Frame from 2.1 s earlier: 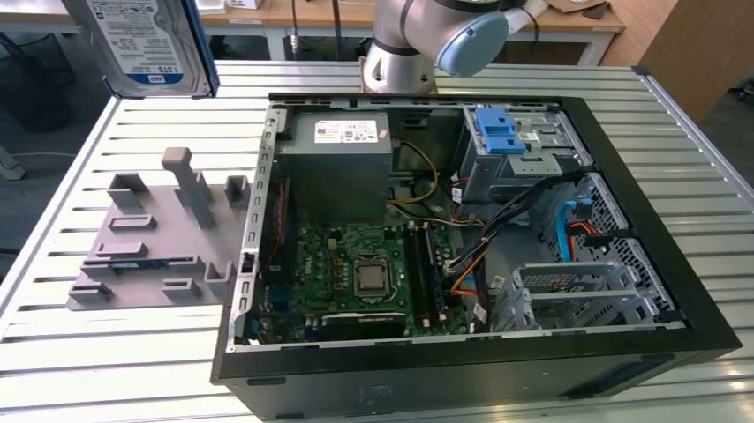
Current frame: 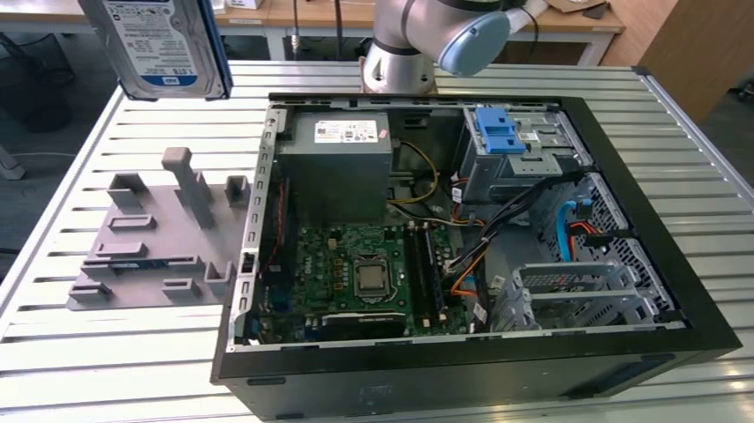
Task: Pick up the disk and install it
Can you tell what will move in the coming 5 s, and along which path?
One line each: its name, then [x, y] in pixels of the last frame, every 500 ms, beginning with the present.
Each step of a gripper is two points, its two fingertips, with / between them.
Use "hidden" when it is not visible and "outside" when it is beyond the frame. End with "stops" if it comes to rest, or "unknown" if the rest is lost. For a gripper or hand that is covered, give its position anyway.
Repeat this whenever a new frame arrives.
hard disk in blue caddy: [157, 32] [159, 33] [162, 35] [164, 36] [167, 37] stops

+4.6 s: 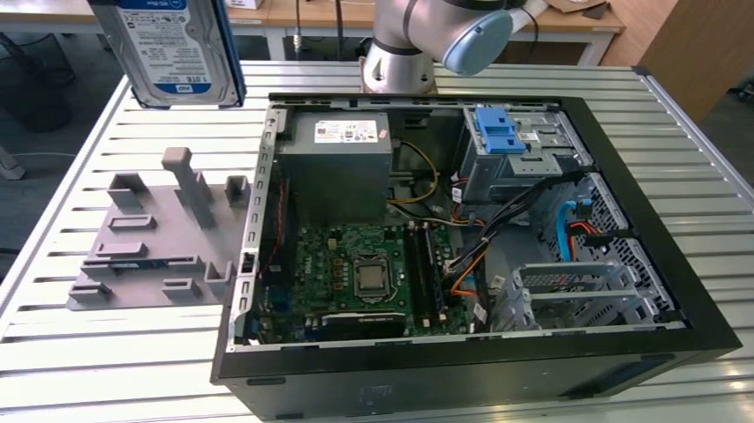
hard disk in blue caddy: [171, 39] [171, 40] [171, 40] [174, 40] [177, 41] [179, 42] [180, 43] [180, 43] [181, 43] [182, 44] [187, 46]
black robot gripper: outside outside [104, 4]/[110, 0] [107, 5]/[113, 0] [110, 6]/[115, 1] [112, 7]/[118, 1] [113, 8]/[118, 2] [113, 8]/[119, 2] [114, 9]/[120, 2] [116, 10]/[121, 3] [122, 13]/[127, 5]

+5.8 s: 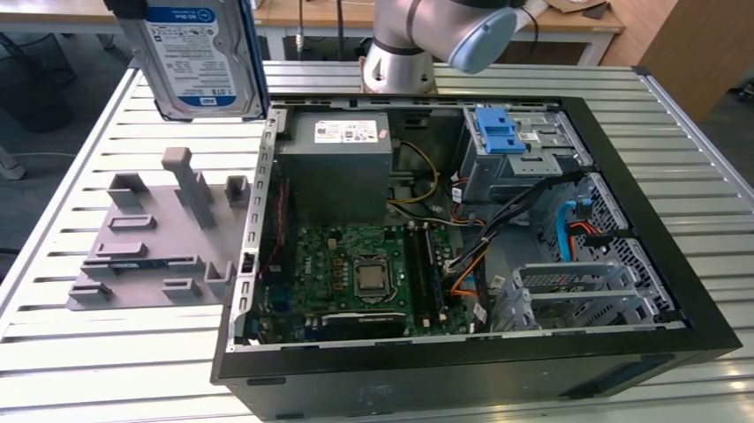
hard disk in blue caddy: [196, 51] [210, 54] [223, 57] [237, 60] [252, 63] [270, 66] [287, 69] [302, 72] [313, 77] [322, 81] [330, 86]
black robot gripper: [132, 18]/[137, 9] [148, 22]/[152, 13] [164, 26]/[168, 17] [179, 31]/[183, 21] [196, 35]/[200, 25] [216, 38]/[220, 29] [236, 41]/[239, 32] [252, 46]/[255, 37] [265, 53]/[267, 43] [275, 59]/[277, 49] [285, 65]/[286, 55]

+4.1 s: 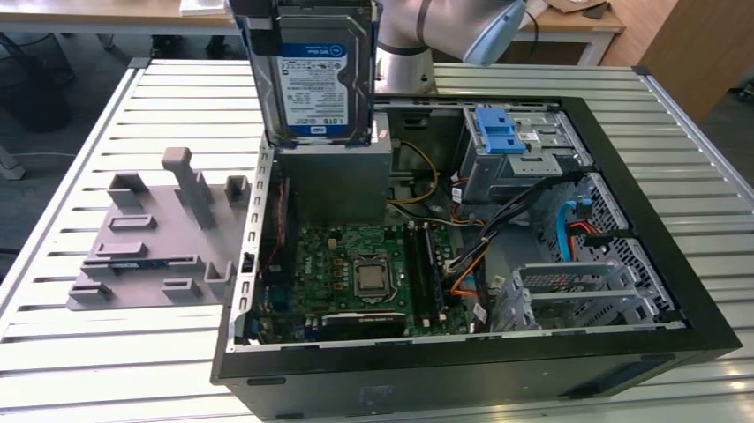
hard disk in blue caddy: [316, 78] [324, 82] [332, 87] [340, 92] [348, 97] [359, 100] [371, 102] [382, 105] [394, 107] [400, 108] [403, 107]
black robot gripper: [267, 54]/[270, 45] [277, 60]/[279, 51] [287, 66]/[288, 56] [296, 73]/[298, 62] [306, 79]/[307, 68] [317, 82]/[318, 71] [329, 84]/[330, 74] [341, 87]/[342, 76] [353, 89]/[353, 79] [360, 90]/[360, 79] [364, 89]/[364, 78]

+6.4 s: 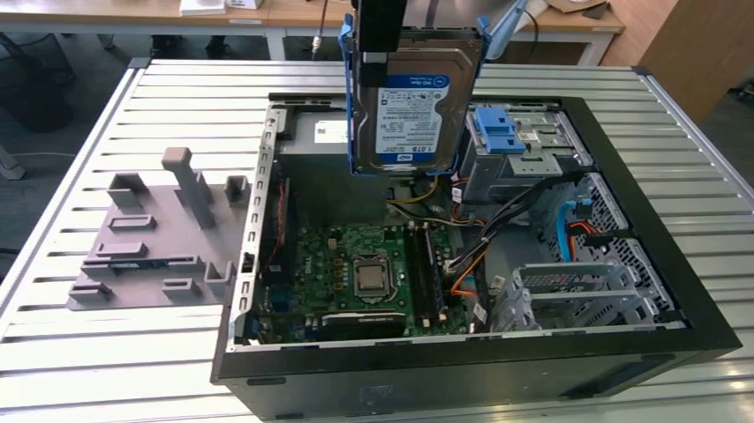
hard disk in blue caddy: [412, 105] [412, 105] [413, 108] [414, 116] [417, 126] [420, 138] [428, 141] [437, 143] [444, 145] [446, 150] [449, 159]
black robot gripper: [373, 86]/[373, 75] [373, 86]/[373, 75] [374, 89]/[374, 78] [375, 98]/[375, 86] [376, 109]/[376, 98] [378, 121]/[378, 109] [386, 125]/[386, 113] [395, 127]/[395, 115] [403, 129]/[403, 117] [405, 134]/[405, 123] [406, 145]/[406, 133]

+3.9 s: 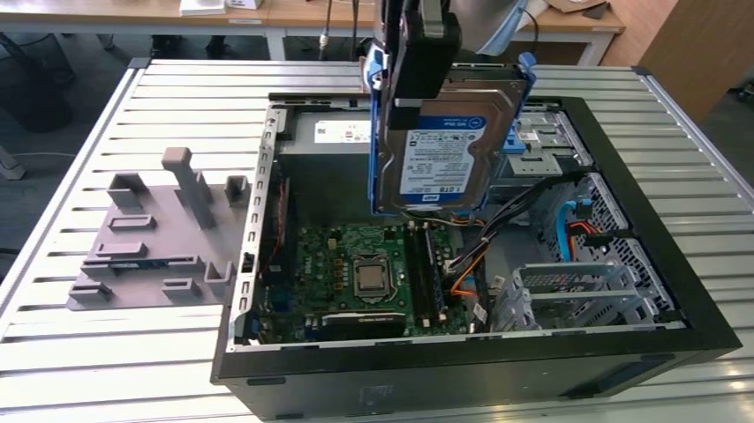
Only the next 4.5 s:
hard disk in blue caddy: [444, 145] [446, 149] [448, 157] [454, 163] [462, 168] [472, 170] [477, 176] [481, 182] [487, 188] [494, 193]
black robot gripper: [403, 128]/[403, 116] [404, 132]/[404, 121] [406, 143]/[406, 131] [412, 149]/[412, 137] [419, 153]/[419, 141] [431, 155]/[430, 143] [436, 162]/[435, 150] [440, 170]/[439, 158] [445, 176]/[444, 164] [451, 182]/[450, 170]

